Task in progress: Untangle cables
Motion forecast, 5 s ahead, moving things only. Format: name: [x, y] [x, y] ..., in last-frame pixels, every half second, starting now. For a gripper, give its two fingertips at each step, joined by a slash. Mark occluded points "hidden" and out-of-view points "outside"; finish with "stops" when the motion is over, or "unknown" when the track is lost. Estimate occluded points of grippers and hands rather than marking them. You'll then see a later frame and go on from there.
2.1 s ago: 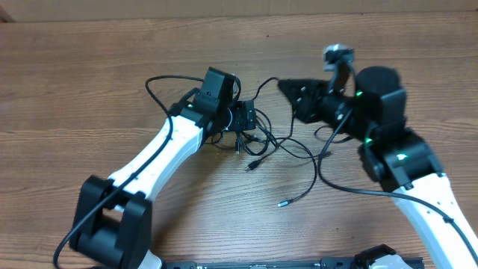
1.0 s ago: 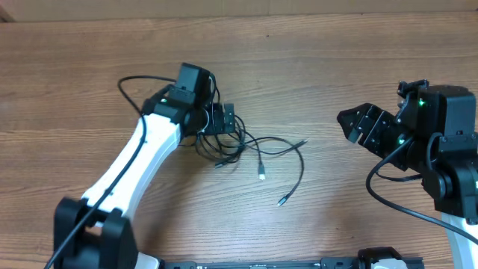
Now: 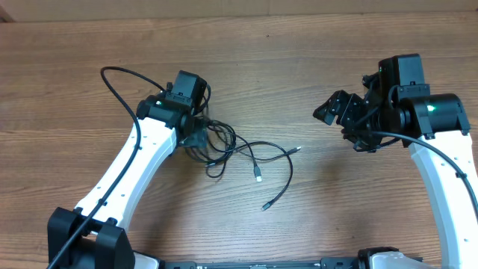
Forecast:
black cable with small plugs: [211, 143] [210, 140] [201, 140] [197, 145] [197, 145] [197, 145] [199, 142] [201, 136] [202, 127] [206, 119] [222, 97]
black cable with silver plug: [248, 158] [248, 158] [248, 159] [246, 160] [246, 160] [246, 160] [246, 160] [245, 159] [244, 157] [246, 154] [254, 143]
black USB cable: [233, 151] [233, 152] [233, 152] [233, 151] [233, 151] [233, 151] [233, 151] [233, 150] [232, 148] [233, 145] [240, 131]
robot's left gripper: [154, 135]/[192, 136] [152, 136]/[190, 136] [165, 96]/[204, 88] [157, 139]/[194, 126] [151, 146]/[181, 124] [163, 176]/[182, 154] [174, 169]/[176, 166] [172, 160]/[172, 160] [174, 126]/[174, 126] [186, 108]/[186, 108] [213, 69]/[213, 69]
robot's right gripper: [317, 115]/[344, 134] [317, 115]/[345, 134] [316, 113]/[345, 133] [316, 113]/[346, 133] [325, 112]/[358, 132] [329, 111]/[364, 129] [329, 115]/[365, 131] [322, 115]/[356, 131] [319, 116]/[352, 132] [317, 105]/[350, 121] [275, 101]/[304, 121]

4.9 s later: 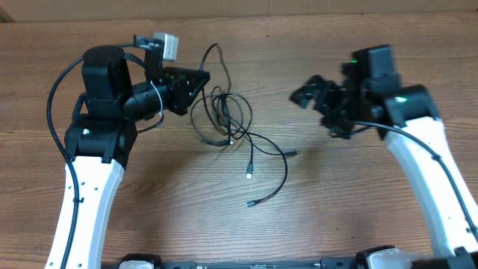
black cable with small plugs: [219, 101] [233, 82] [221, 75] [209, 68] [191, 67] [162, 74] [123, 71] [41, 39] [49, 64] [46, 75] [46, 81]
black cable with silver plug: [252, 144] [260, 140] [272, 138] [284, 135] [291, 135] stops
black USB cable: [239, 133] [246, 123] [259, 124] [272, 124] [279, 128] [278, 135] stops
robot's left gripper: [209, 73]/[209, 73] [220, 55]/[221, 55] [202, 42]/[202, 42] [166, 38]/[166, 38] [137, 38]/[137, 38] [127, 40]/[127, 40] [74, 37]/[75, 37] outside [40, 35]/[40, 35] [47, 62]/[72, 40] [6, 61]/[28, 25]
robot's right gripper: [290, 99]/[319, 120] [241, 97]/[268, 116] [283, 118]/[312, 133] [343, 112]/[370, 135] [348, 119]/[376, 143] [284, 116]/[313, 133] stops

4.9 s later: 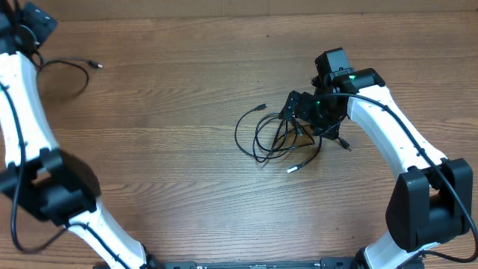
robot's left gripper: [15, 54]/[38, 21] [52, 72]/[68, 35] [108, 75]/[129, 41] [126, 77]/[149, 45] [126, 77]/[149, 45] [126, 79]/[149, 47] [126, 80]/[150, 49] [126, 91]/[154, 63] [145, 102]/[178, 80] [198, 97]/[236, 85] [205, 94]/[243, 81]

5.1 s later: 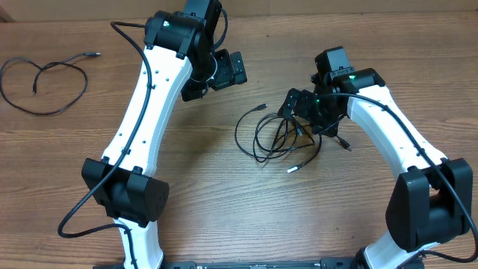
robot's left gripper: [205, 94]/[242, 81] [203, 94]/[240, 80] [181, 98]/[217, 81] [178, 101]/[215, 85] [183, 104]/[220, 89] [187, 103]/[224, 89] [195, 101]/[232, 88] [203, 110]/[238, 98] [228, 112]/[260, 100] [238, 120]/[267, 109] [239, 124]/[266, 112]
robot's right gripper: [282, 114]/[312, 128] [281, 112]/[311, 125] [271, 111]/[299, 126] [276, 109]/[302, 127] [313, 107]/[341, 130] [329, 121]/[360, 147] [316, 129]/[341, 155] [309, 129]/[330, 156] [308, 131]/[329, 158] [310, 133]/[331, 160] [305, 136]/[321, 164]

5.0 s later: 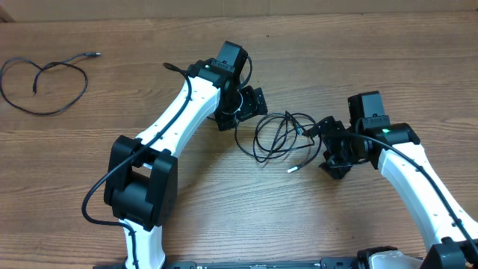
black cable with silver plug: [291, 138] [291, 138] [291, 138] [291, 138] [291, 138] [278, 128] [270, 114] [255, 107] [262, 109] [263, 111] [266, 114]
black USB cable: [278, 135] [278, 135] [278, 135] [278, 135] [278, 135] [267, 130] [260, 125] [245, 118] [250, 120] [252, 121] [255, 121]
robot's left gripper: [239, 124]/[266, 112] [250, 115]/[276, 103] [269, 109]/[294, 103] [287, 118]/[308, 115] [289, 126]/[289, 126] [277, 106]/[278, 106] [275, 94]/[275, 94] [262, 83]/[262, 83] [277, 76]/[277, 76] [283, 85]/[283, 85] [289, 90]/[289, 90]
robot's right gripper: [305, 136]/[321, 164] [308, 137]/[318, 164] [308, 139]/[319, 167] [308, 137]/[320, 171] [308, 138]/[321, 173] [308, 138]/[321, 173] [308, 138]/[321, 173] [308, 141]/[316, 163] [282, 119]/[294, 143] [279, 114]/[286, 134] [282, 114]/[283, 132]

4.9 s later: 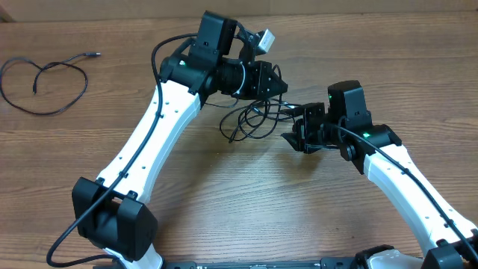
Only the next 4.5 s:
black cable with silver plug: [264, 114] [270, 115] [275, 122] [270, 108] [243, 94] [218, 97] [223, 103] [223, 105] [223, 108] [232, 86]
black USB cable: [254, 121] [258, 123] [258, 129] [267, 137] [286, 130] [258, 111] [258, 115] [258, 115] [258, 117] [306, 118]
robot's left gripper: [286, 87]/[286, 87] [295, 87]/[295, 87] [312, 87]/[312, 87] [268, 53]/[268, 53] [199, 46]/[199, 46] [183, 42]/[183, 42] [203, 57]/[203, 57] [204, 61]/[205, 61] [204, 64]/[204, 64] [153, 23]/[153, 23]
robot's right gripper: [281, 114]/[283, 133] [285, 114]/[285, 129] [279, 117]/[279, 123] [288, 135]/[288, 135] [334, 139]/[336, 142] [356, 146]/[361, 154] [292, 128]/[308, 139] [250, 128]/[269, 131] [256, 139]/[256, 139] [348, 158]/[348, 158]

